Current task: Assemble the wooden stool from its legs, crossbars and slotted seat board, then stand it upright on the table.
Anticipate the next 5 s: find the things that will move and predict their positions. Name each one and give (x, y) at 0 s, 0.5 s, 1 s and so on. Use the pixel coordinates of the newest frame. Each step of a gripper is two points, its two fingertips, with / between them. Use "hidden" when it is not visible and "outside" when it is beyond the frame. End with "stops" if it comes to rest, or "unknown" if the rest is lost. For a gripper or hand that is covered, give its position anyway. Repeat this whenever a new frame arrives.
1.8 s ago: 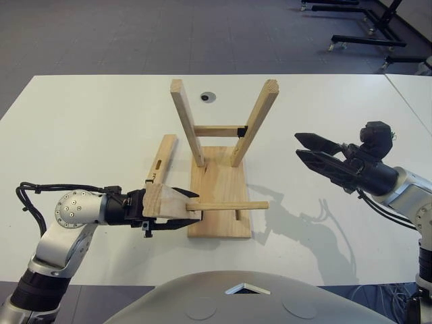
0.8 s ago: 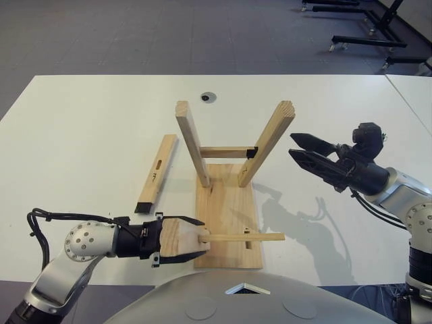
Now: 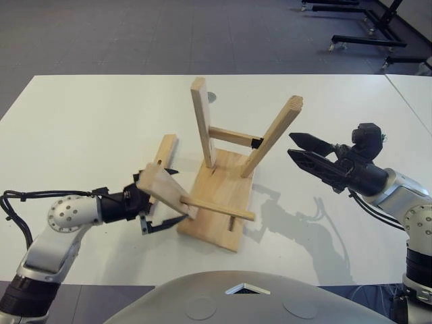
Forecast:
partly assembled wooden stool: (216, 174) (210, 170) (210, 170) (210, 170) (210, 170) (210, 170) (210, 170) (210, 170) (210, 170) (210, 170) (206, 169)
slotted wooden leg: (157, 172) (157, 172) (156, 172) (153, 171) (150, 168) (148, 140) (164, 54) (265, 66) (273, 65) (280, 64) (290, 73)
left gripper: (179, 171)/(188, 215) (169, 182)/(178, 224) (149, 176)/(164, 205) (146, 173)/(162, 189) (140, 171)/(155, 185) (133, 153)/(148, 165) (133, 92)/(155, 108) (198, 103)/(214, 139) (200, 108)/(215, 143) (204, 110)/(216, 145) (201, 103)/(209, 142)
right gripper: (289, 134)/(288, 151) (290, 136)/(288, 152) (292, 137)/(289, 152) (292, 139)/(286, 154) (285, 145)/(276, 161) (301, 127)/(298, 142) (336, 59)/(359, 77) (257, 39)/(280, 68) (251, 43)/(266, 68) (249, 45)/(258, 66) (267, 53)/(272, 70)

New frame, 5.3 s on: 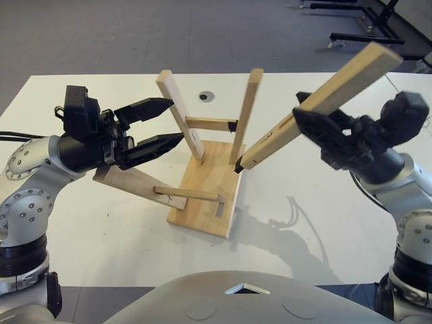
partly assembled wooden stool: (192, 165) (181, 166) (181, 166) (181, 166) (181, 166) (184, 165) (194, 161) stops
slotted wooden leg: (321, 105) (271, 169) (250, 196) (243, 205) (244, 213) (271, 220) (284, 182) (280, 182) (275, 183) (268, 185) (261, 187)
left gripper: (174, 102)/(184, 135) (159, 37)/(170, 69) (131, 16)/(140, 36) (139, 34)/(146, 53) (139, 54)/(147, 73) (130, 73)/(143, 89) (142, 88)/(158, 100) (148, 88)/(164, 100) (153, 88)/(169, 99) stops
right gripper: (297, 94)/(293, 109) (256, 156)/(246, 173) (234, 177)/(220, 200) (231, 186)/(215, 207) (232, 194)/(217, 216) (253, 201)/(243, 227) (263, 164)/(253, 190) (260, 167)/(254, 192) (257, 170)/(253, 194) (250, 173)/(247, 196) (242, 176)/(240, 198)

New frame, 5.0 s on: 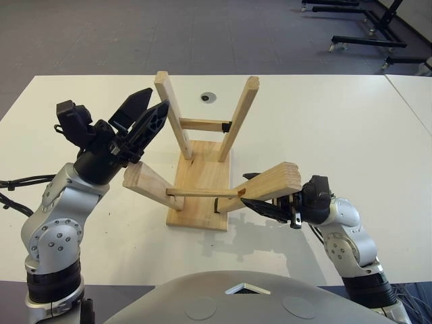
slotted wooden leg: (261, 187) (257, 189) (255, 190) (251, 189) (247, 186) (244, 196) (247, 189) (251, 184) stops
left gripper: (153, 89)/(169, 101) (149, 88)/(166, 100) (149, 88)/(166, 100) (150, 87)/(167, 101) (146, 85)/(163, 98) (157, 94)/(174, 106) (130, 76)/(148, 88) (143, 56)/(159, 78) (198, 110)/(202, 140) (220, 146)/(219, 174) (222, 159)/(221, 186)
right gripper: (242, 176)/(240, 198) (239, 177)/(237, 201) (237, 178)/(234, 202) (234, 177)/(230, 201) (230, 176)/(227, 199) (219, 171)/(215, 210) (233, 152)/(220, 199) (249, 139)/(232, 191) (258, 121)/(252, 191) (242, 128)/(242, 201) (238, 131)/(236, 203)

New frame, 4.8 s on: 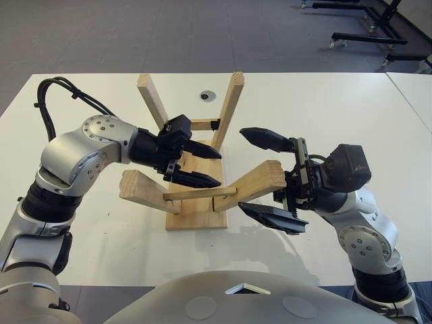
partly assembled wooden stool: (190, 161) (190, 161) (190, 161) (190, 161) (191, 159) (191, 153) (192, 153) (192, 153) (195, 151) (198, 149) (200, 147)
slotted wooden leg: (251, 184) (251, 184) (250, 185) (249, 185) (248, 183) (248, 173) (249, 173) (249, 173) (254, 170) (255, 167) (256, 165)
left gripper: (222, 157)/(221, 184) (222, 161)/(221, 188) (223, 165)/(221, 192) (225, 165)/(222, 193) (226, 157)/(224, 185) (206, 99)/(213, 132) (94, 133)/(98, 159) (138, 157)/(142, 189) (143, 146)/(141, 178) (148, 140)/(145, 172) (153, 135)/(150, 166)
right gripper: (239, 131)/(238, 203) (237, 132)/(234, 202) (235, 133)/(231, 200) (233, 134)/(229, 202) (232, 134)/(227, 201) (237, 128)/(228, 191) (240, 128)/(233, 190) (238, 128)/(233, 190) (238, 126)/(232, 188) (235, 128)/(232, 189) (232, 131)/(231, 191)

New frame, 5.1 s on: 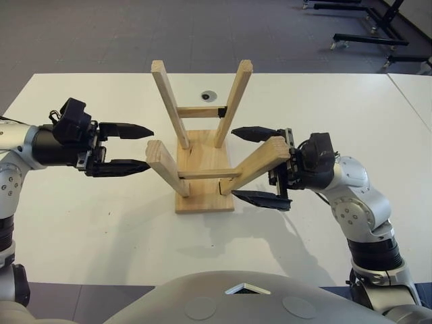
partly assembled wooden stool: (200, 146) (207, 141) (211, 138) (211, 138) (211, 142) (211, 142) (211, 142) (195, 150) (180, 157) (165, 165) (152, 148)
slotted wooden leg: (257, 164) (262, 158) (266, 154) (265, 156) (265, 160) (265, 160) (265, 160) (257, 160) (248, 159) (239, 159) (200, 167)
left gripper: (155, 134)/(151, 165) (163, 128)/(161, 159) (166, 123)/(166, 154) (157, 117)/(162, 150) (138, 115)/(153, 153) (86, 48)/(121, 78) (111, 0)/(172, 0) (99, 34)/(141, 47) (87, 67)/(109, 95) (75, 101)/(78, 142) (124, 109)/(144, 130)
right gripper: (231, 132)/(231, 192) (237, 128)/(236, 185) (240, 127)/(238, 181) (240, 129)/(238, 185) (249, 132)/(244, 188) (353, 78)/(346, 136) (402, 0)/(419, 24) (371, 7)/(379, 43) (340, 14)/(339, 62) (310, 20)/(300, 81) (286, 30)/(275, 93)

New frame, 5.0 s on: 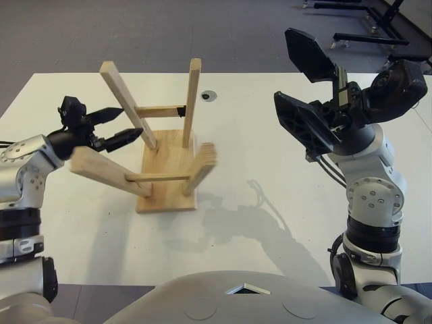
partly assembled wooden stool: (152, 148) (144, 138) (144, 138) (145, 137) (146, 133) (151, 133) (178, 134) (188, 131) (187, 125) (190, 123) (193, 122)
slotted wooden leg: (200, 167) (174, 169) (175, 169) (178, 164) (187, 153) (195, 150) (238, 136) (248, 131) (236, 131) (245, 117) (257, 103)
left gripper: (124, 109)/(144, 130) (106, 64)/(128, 90) (64, 40)/(64, 78) (104, 67)/(105, 91) (92, 68)/(100, 85) (104, 150)/(124, 162) (159, 164)/(173, 187) (165, 144)/(178, 171) (139, 101)/(152, 129) (124, 94)/(141, 117) (113, 95)/(134, 113)
right gripper: (286, 30)/(275, 93) (289, 26)/(273, 91) (294, 31)/(279, 95) (290, 33)/(275, 97) (293, 35)/(274, 91) (305, 56)/(275, 78) (360, 16)/(349, 22) (343, 13)/(327, 32) (279, 35)/(241, 85) (285, 47)/(244, 95) (302, 53)/(264, 94)

